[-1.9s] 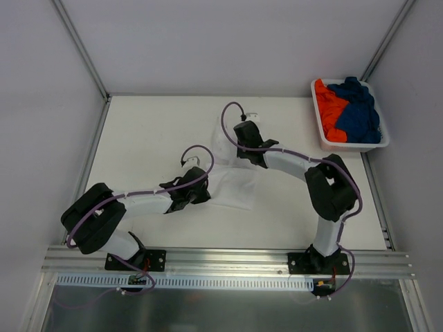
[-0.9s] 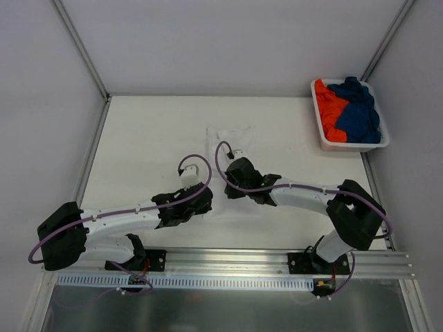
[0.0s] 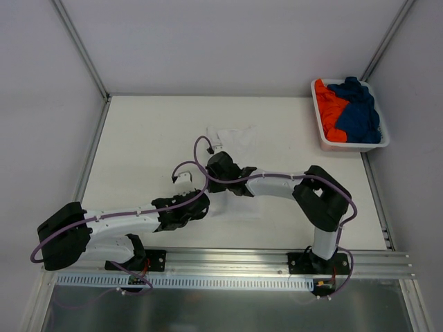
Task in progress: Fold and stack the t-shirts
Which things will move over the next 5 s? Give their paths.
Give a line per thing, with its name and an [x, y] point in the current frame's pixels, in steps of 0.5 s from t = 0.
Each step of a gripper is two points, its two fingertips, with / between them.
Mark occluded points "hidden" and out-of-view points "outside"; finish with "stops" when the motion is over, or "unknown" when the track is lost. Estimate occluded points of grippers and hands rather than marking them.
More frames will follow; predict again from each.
robot's left gripper: [200, 207]/[201, 207] [198, 210]/[198, 210] [197, 210]/[197, 210] [189, 196]/[211, 193] [187, 194]/[210, 190] [187, 201]/[208, 198] [190, 200]/[210, 197] [196, 202]/[206, 200] [200, 204]/[200, 204] [200, 213]/[201, 213] [202, 196]/[203, 196]
robot's right gripper: [207, 186]/[207, 186] [210, 180]/[210, 180] [205, 173]/[205, 173] [207, 152]/[224, 146] [241, 198]/[261, 194] [242, 212]/[261, 212] [235, 212]/[253, 213] [225, 209]/[242, 211] [242, 216]/[243, 216] [244, 222]/[244, 222] [240, 201]/[240, 201]

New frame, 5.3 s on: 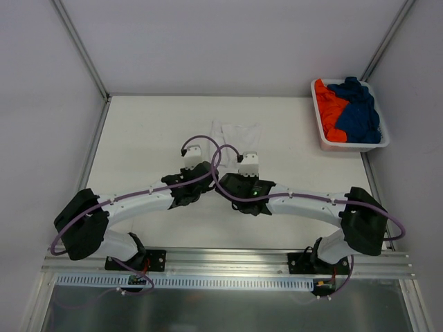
white t-shirt: [233, 161] [233, 150] [233, 145] [233, 139] [235, 136] [235, 136] [235, 137] [228, 162] [226, 181] stops
robot's left gripper: [201, 181]/[202, 180] [206, 155]/[207, 155] [208, 142]/[209, 142] [214, 120]/[215, 120] [208, 107]/[230, 105] [226, 117]/[226, 117] [226, 140]/[227, 140] [218, 170]/[219, 169] [216, 180]/[217, 180] [217, 172]/[217, 172] [208, 165]/[208, 165]
robot's right gripper: [247, 184]/[247, 184] [252, 163]/[252, 163] [255, 151]/[255, 151] [257, 128]/[257, 128] [256, 115]/[272, 116] [261, 119]/[261, 119] [242, 139]/[242, 139] [241, 170]/[241, 170] [237, 172]/[237, 172] [239, 167]/[239, 167] [235, 161]/[235, 161]

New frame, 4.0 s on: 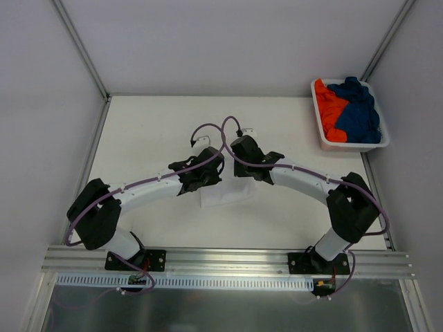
white t-shirt: [226, 183] [225, 182] [225, 182] [225, 182] [225, 182] [224, 182] [223, 179] [222, 176] stops
robot's left gripper: [216, 177]/[216, 176] [216, 172]/[216, 172] [206, 165]/[207, 165] [204, 167]/[204, 167] [203, 167]/[204, 167] [201, 168]/[202, 167] [199, 169]/[200, 169] [199, 169]/[200, 169] [193, 156]/[194, 155] [183, 179]/[205, 173] [187, 201]/[207, 193]
robot's right gripper: [238, 170]/[238, 170] [239, 166]/[239, 166] [235, 162]/[235, 162] [235, 165]/[235, 165] [231, 159]/[231, 159] [220, 171]/[220, 171] [235, 159]/[235, 159] [242, 157]/[242, 157] [253, 142]/[253, 142] [252, 152]/[265, 152] [248, 163]/[260, 163]

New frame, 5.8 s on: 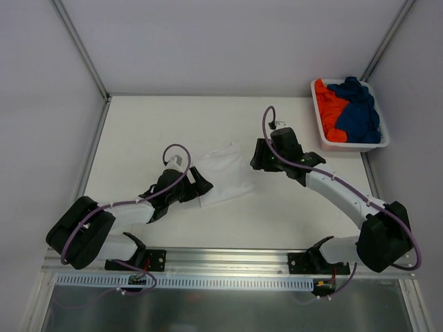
white t-shirt: [222, 174] [220, 173] [207, 170] [192, 167] [158, 162] [140, 156] [130, 148] [120, 147] [120, 147] [120, 147] [119, 152]
robot's left gripper: [196, 191]/[212, 185] [200, 187]/[212, 182] [202, 185]/[203, 184] [174, 181]/[175, 180] [141, 180]/[142, 179] [121, 170]/[122, 169] [111, 160]/[112, 159] [99, 156]/[100, 155] [101, 146]/[117, 129] [132, 143]/[133, 142] [137, 158]/[137, 157]
robot's right gripper: [251, 163]/[264, 164] [253, 164]/[265, 165] [255, 166]/[268, 167] [257, 170]/[269, 170] [257, 170]/[270, 171] [256, 171]/[269, 172] [259, 174]/[272, 175] [260, 183]/[273, 184] [255, 184]/[268, 184] [252, 184]/[263, 184] [249, 184]/[260, 184]

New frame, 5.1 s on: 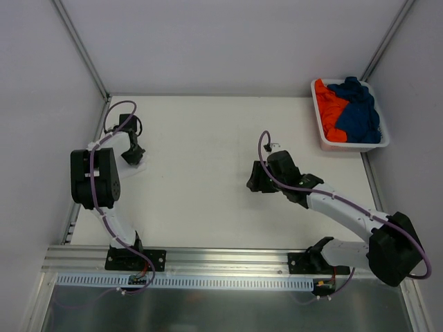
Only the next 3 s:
white t-shirt: [119, 154] [119, 162] stops
robot's left gripper: [137, 163]/[137, 163] [134, 177]/[135, 177] [126, 171]/[126, 170] [144, 158]/[144, 158] [146, 145]/[146, 145] [150, 140]/[150, 140] [168, 178]/[177, 175]
robot's right gripper: [247, 184]/[259, 184] [242, 186]/[254, 186] [238, 186]/[250, 184] [223, 180]/[236, 178] [228, 181]/[247, 178] [242, 184]/[262, 181] [280, 172]/[306, 176]

